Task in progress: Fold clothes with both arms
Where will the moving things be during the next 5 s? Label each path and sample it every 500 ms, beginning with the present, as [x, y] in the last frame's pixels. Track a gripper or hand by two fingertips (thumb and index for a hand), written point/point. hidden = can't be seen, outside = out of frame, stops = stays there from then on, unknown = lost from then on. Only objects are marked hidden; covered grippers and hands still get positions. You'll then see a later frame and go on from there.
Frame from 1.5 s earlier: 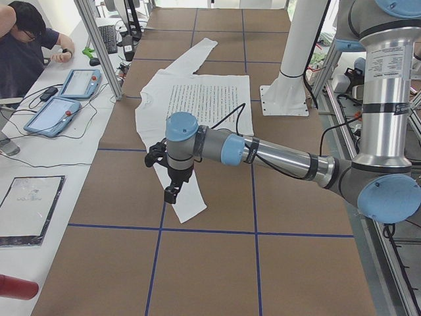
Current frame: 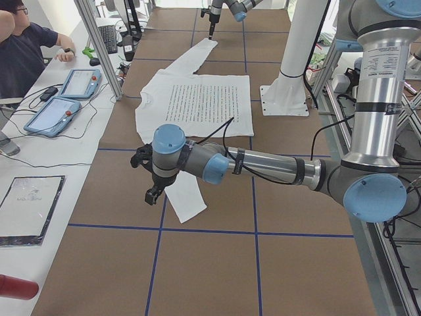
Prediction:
robot's right gripper: [210, 38]/[211, 33] [212, 42]/[213, 37] [214, 43]/[215, 38] [214, 43]/[215, 41] [213, 41]/[213, 41] [202, 35]/[202, 35] [186, 40]/[186, 40] [174, 55]/[174, 54] [166, 81]/[166, 81] [171, 94]/[171, 94] [179, 102]/[179, 102]

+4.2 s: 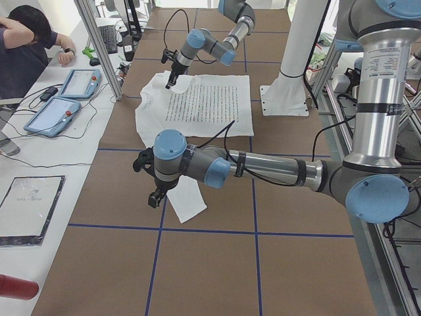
hand on the right: [59, 59]/[61, 65] [59, 59]/[61, 65] [59, 59]/[61, 65] [59, 59]/[61, 65] [59, 59]/[61, 65] [59, 59]/[61, 65] [59, 59]/[61, 65] [59, 59]/[62, 65] [61, 59]/[63, 65] [64, 60]/[67, 65] [67, 60]/[70, 65]
robot's left gripper: [158, 204]/[173, 185] [158, 204]/[173, 186] [158, 204]/[173, 186] [158, 205]/[173, 186] [157, 201]/[172, 183] [159, 204]/[174, 186] [175, 209]/[185, 190] [191, 210]/[198, 191] [199, 214]/[206, 197] [202, 212]/[208, 198] [204, 208]/[206, 204]
robot's right gripper: [167, 88]/[167, 87] [174, 97]/[174, 97] [182, 105]/[182, 104] [184, 109]/[184, 102] [179, 105]/[180, 94] [178, 80]/[178, 70] [181, 47]/[179, 39] [186, 29]/[183, 22] stops

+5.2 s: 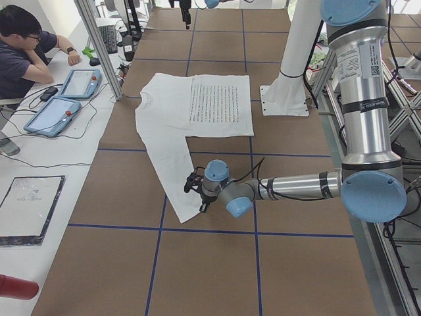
white long-sleeved shirt: [188, 123] [188, 123] [188, 119] [189, 115] [189, 111] [191, 108] stops
hand on the right: [68, 61]/[71, 65] [81, 51]/[88, 52] [86, 49]/[93, 50] stops
robot's left gripper: [204, 208]/[206, 204] [202, 201]/[202, 201] [190, 177]/[190, 177] [172, 142]/[172, 142] [169, 102]/[169, 102] [177, 78]/[177, 77] [184, 70]/[184, 70] [199, 73]/[199, 72] [201, 81]/[202, 71] [192, 91]/[195, 78] [179, 104]/[186, 92]
robot's right gripper: [188, 28]/[185, 21] [188, 28]/[185, 21] [188, 28]/[185, 21] [188, 28]/[185, 20] [188, 28]/[185, 21] [188, 28]/[185, 21] [188, 28]/[185, 21] [188, 28]/[185, 21] [188, 28]/[185, 21] [188, 42]/[186, 35] [185, 64]/[184, 56]

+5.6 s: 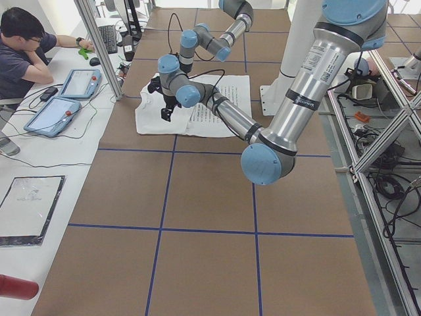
robot's left gripper: [169, 120]/[180, 108] [169, 121]/[180, 108] [170, 120]/[180, 108] [170, 120]/[180, 108] [170, 120]/[180, 108] [170, 120]/[180, 107] [179, 119]/[186, 105] [204, 118]/[207, 104] [230, 126]/[229, 112] [244, 134]/[241, 121] [247, 135]/[246, 129]
robot's right gripper: [182, 88]/[184, 77] [184, 96]/[185, 85] [185, 96]/[186, 84] [187, 91]/[186, 78] [187, 76]/[182, 63] [182, 68]/[177, 56] [192, 64]/[191, 55] [215, 60]/[215, 52] [230, 68]/[231, 60] [233, 69]/[234, 62] [234, 70]/[234, 62]

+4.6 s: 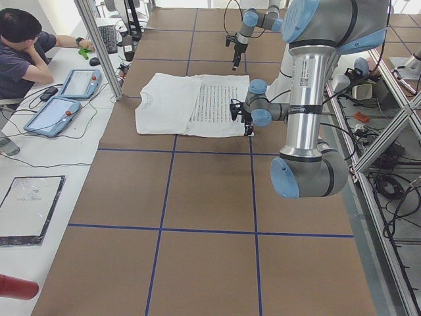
white long-sleeved shirt: [193, 106] [193, 106] [193, 106] [193, 106] [193, 106] [194, 105] [194, 105] [194, 105] [195, 104] [200, 102] [206, 99]
robot's left gripper: [245, 135]/[242, 123] [248, 135]/[246, 129] [249, 136]/[248, 131] [250, 136]/[249, 132] [250, 133]/[250, 132] [252, 127]/[252, 127] [253, 127]/[252, 126] [253, 127]/[252, 126] [253, 126]/[252, 126] [253, 125]/[253, 125] [259, 110]/[259, 110]
robot's right gripper: [233, 69]/[234, 62] [234, 70]/[234, 62] [234, 70]/[234, 62] [234, 70]/[235, 63] [236, 71]/[236, 64] [241, 74]/[241, 67] [244, 77]/[245, 72] [246, 77]/[246, 73] [246, 77]/[247, 75] [246, 74]/[246, 74] [250, 53]/[250, 53]

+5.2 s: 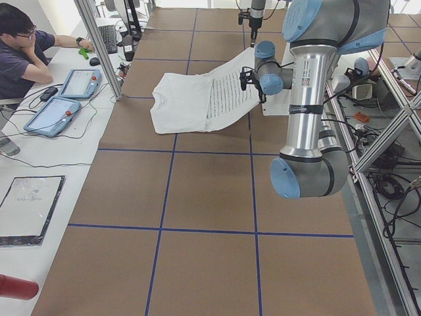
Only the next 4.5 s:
white long-sleeved shirt: [207, 98] [198, 101] [190, 103] [188, 102] [187, 102] stops
hand on the left: [24, 46]/[34, 34] [24, 48]/[34, 38] [24, 50]/[34, 41] stops
robot's left gripper: [261, 103]/[260, 103] [242, 91]/[242, 91] [209, 94]/[209, 94] [187, 101]/[187, 101] [170, 111]/[170, 110] [163, 122]/[163, 121] [164, 128]/[166, 123] [182, 132]/[187, 120] [196, 136]/[200, 123] [203, 133]/[204, 125]
robot's right gripper: [252, 47]/[252, 47] [238, 40]/[238, 40] [212, 37]/[212, 37] [192, 44]/[192, 44] [176, 56]/[176, 55] [173, 61]/[174, 61] [172, 64]/[174, 58] stops

